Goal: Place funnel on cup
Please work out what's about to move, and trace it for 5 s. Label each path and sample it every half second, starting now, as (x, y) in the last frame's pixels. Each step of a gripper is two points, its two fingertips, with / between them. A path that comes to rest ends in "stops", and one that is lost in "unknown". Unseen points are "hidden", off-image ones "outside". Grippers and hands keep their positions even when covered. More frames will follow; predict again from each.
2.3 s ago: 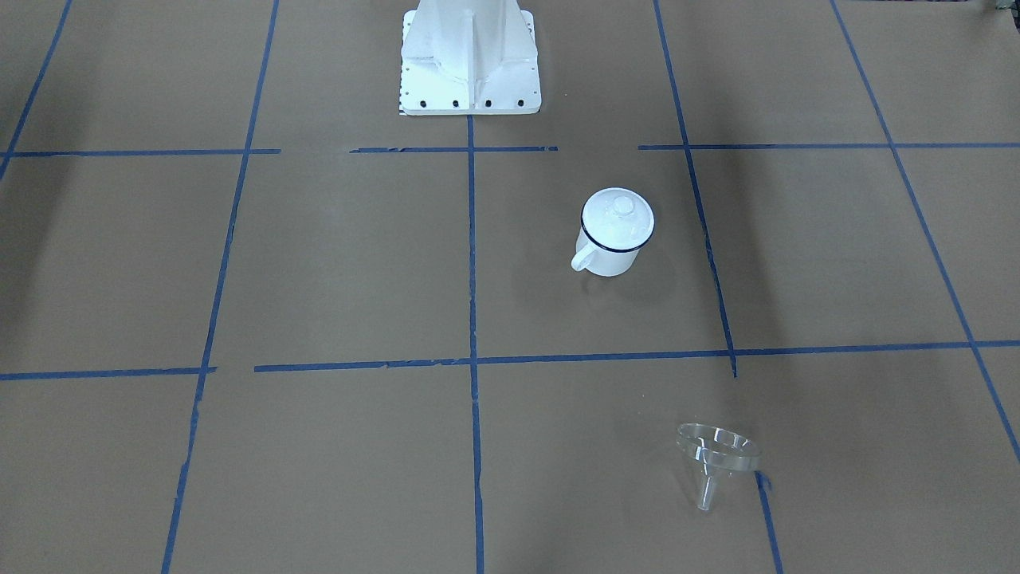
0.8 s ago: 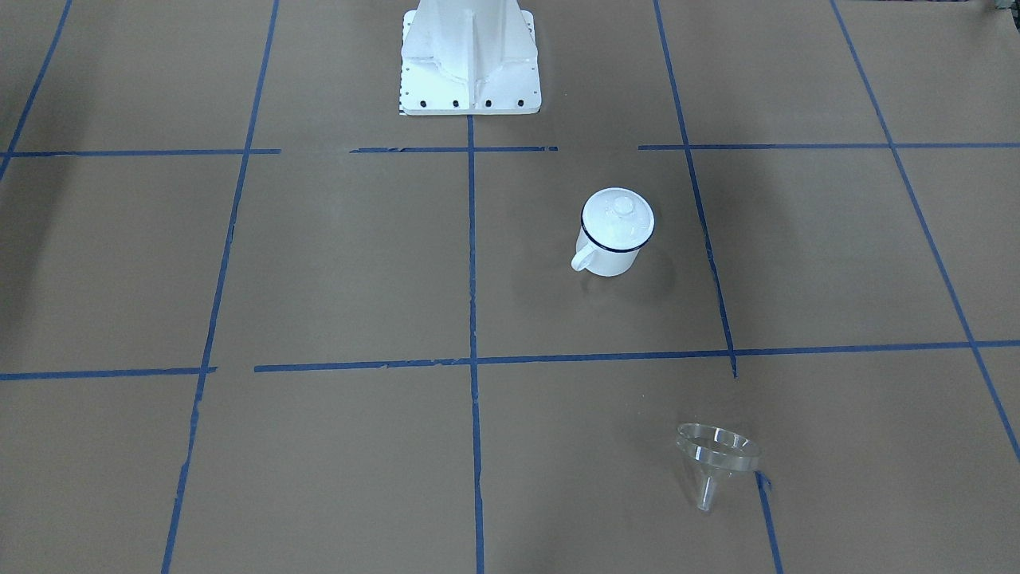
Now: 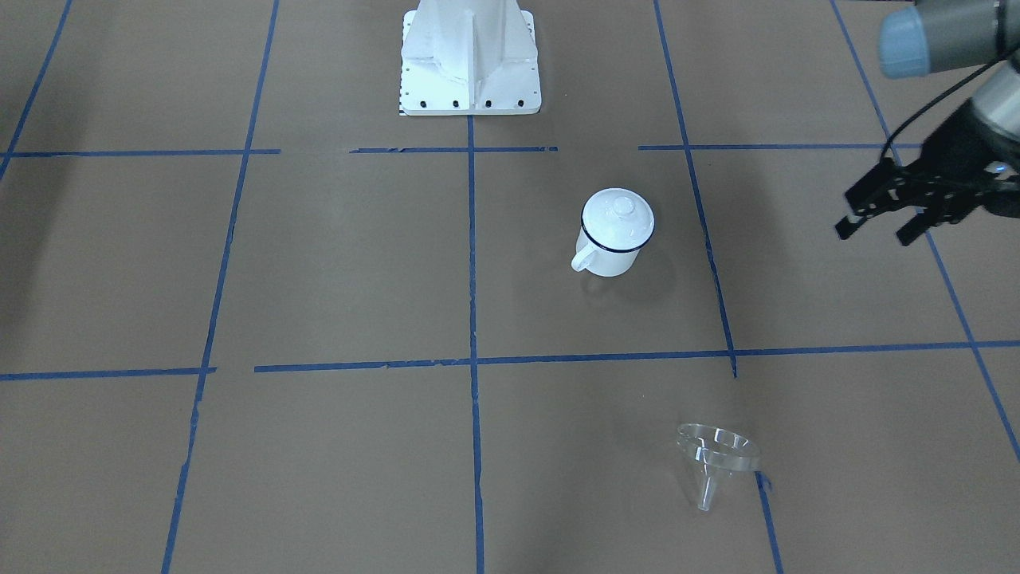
white round cup lid: (617, 215) (617, 215) (617, 215) (617, 215) (617, 215) (617, 215) (617, 215) (619, 213) (627, 201) (648, 191) (678, 181)
robot's left gripper: (897, 240)/(840, 235) (724, 241)/(668, 245) (661, 220)/(606, 231) (645, 211)/(591, 221) (643, 208)/(590, 219) (647, 199)/(594, 211) (648, 202)/(596, 213) (631, 207)/(609, 212) (634, 203)/(613, 207) (687, 143)/(665, 145) (717, 143)/(697, 144)

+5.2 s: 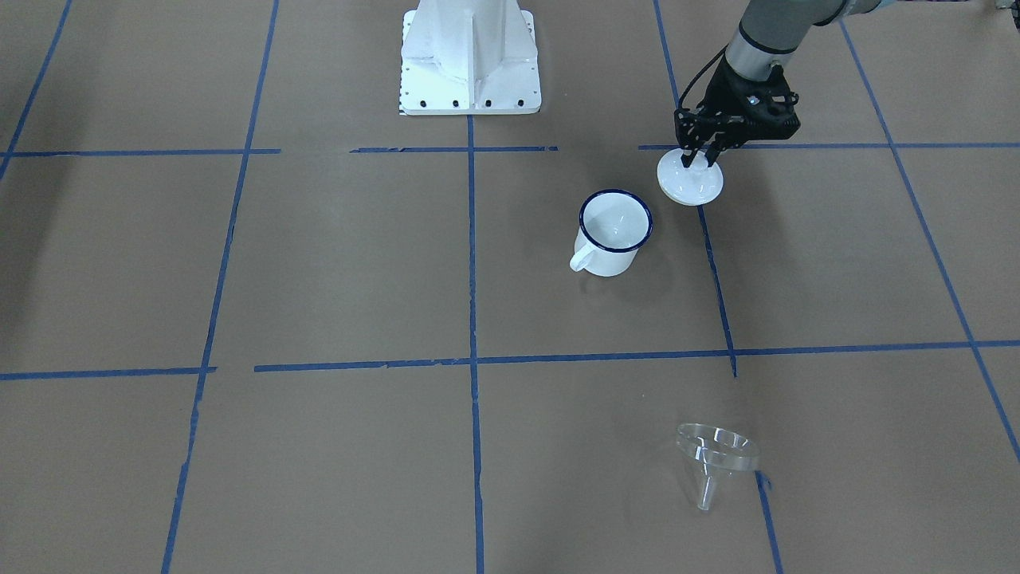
white round cup lid: (690, 177) (686, 183) (681, 188) (676, 193) stops
robot's left gripper: (705, 164)/(686, 164) (694, 175)/(676, 176) (692, 181)/(674, 182) (693, 183)/(674, 184) (716, 189)/(667, 192) (769, 223)/(730, 239) (728, 320)/(720, 349) (723, 393)/(722, 425) (724, 424)/(724, 457) (725, 446)/(725, 473) (740, 474)/(740, 476)

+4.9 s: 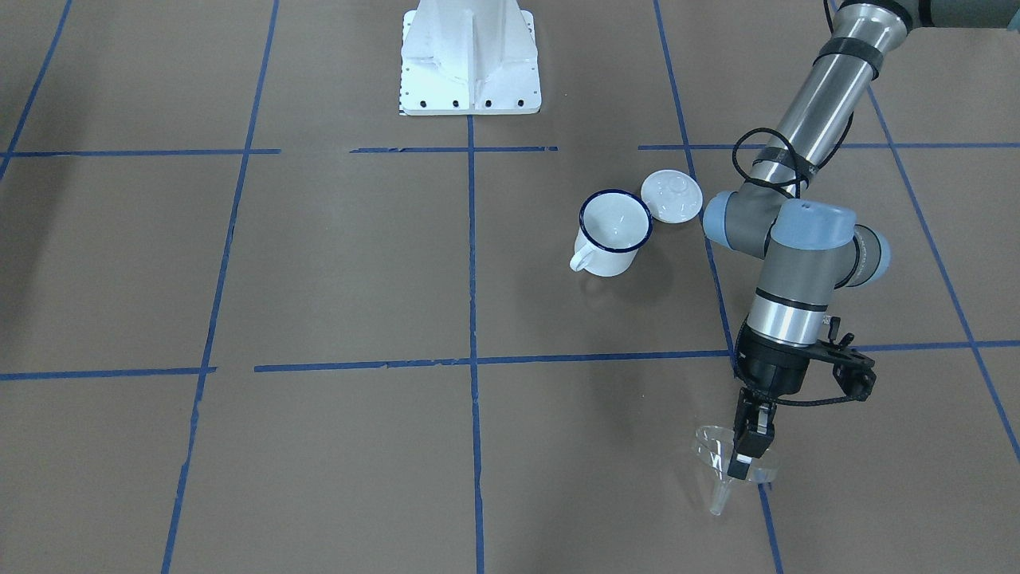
clear funnel: (730, 462) (721, 442) (710, 390) (691, 269) (670, 192) (643, 198) (618, 204) (618, 207) stops
robot's left gripper: (737, 472)/(737, 474) (747, 477)/(747, 478) (705, 400)/(705, 402) (674, 229)/(673, 231) (619, 172)/(617, 173) (596, 194)/(594, 195) (597, 218)/(595, 219) (593, 229)/(591, 230) (595, 229)/(593, 231) (598, 224)/(584, 233) (625, 209)/(578, 234)

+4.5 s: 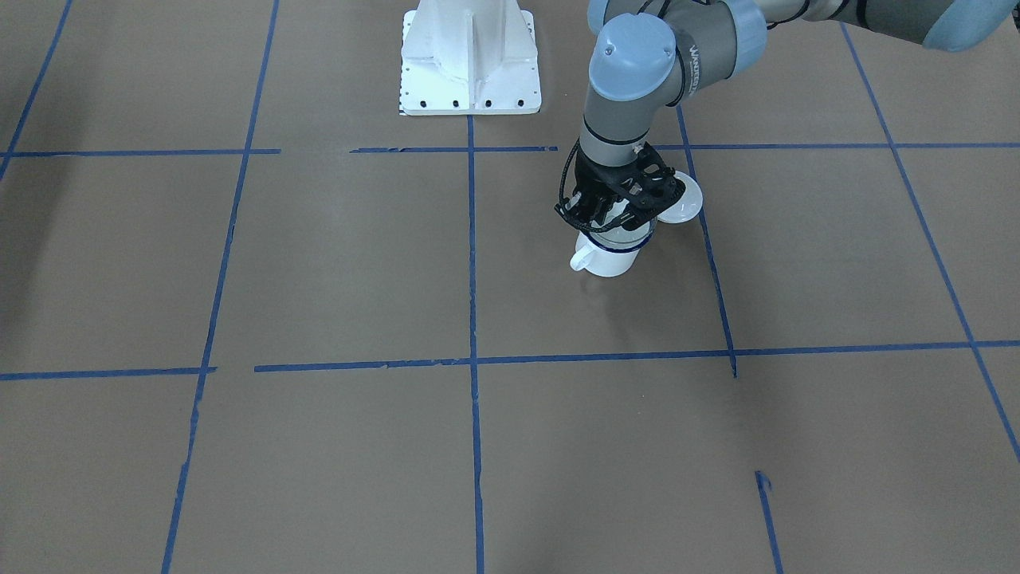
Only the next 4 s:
robot's left gripper: (599, 224)/(584, 233) (626, 209)/(578, 234) (771, 228)/(708, 241) outside/(952, 225) outside outside stops

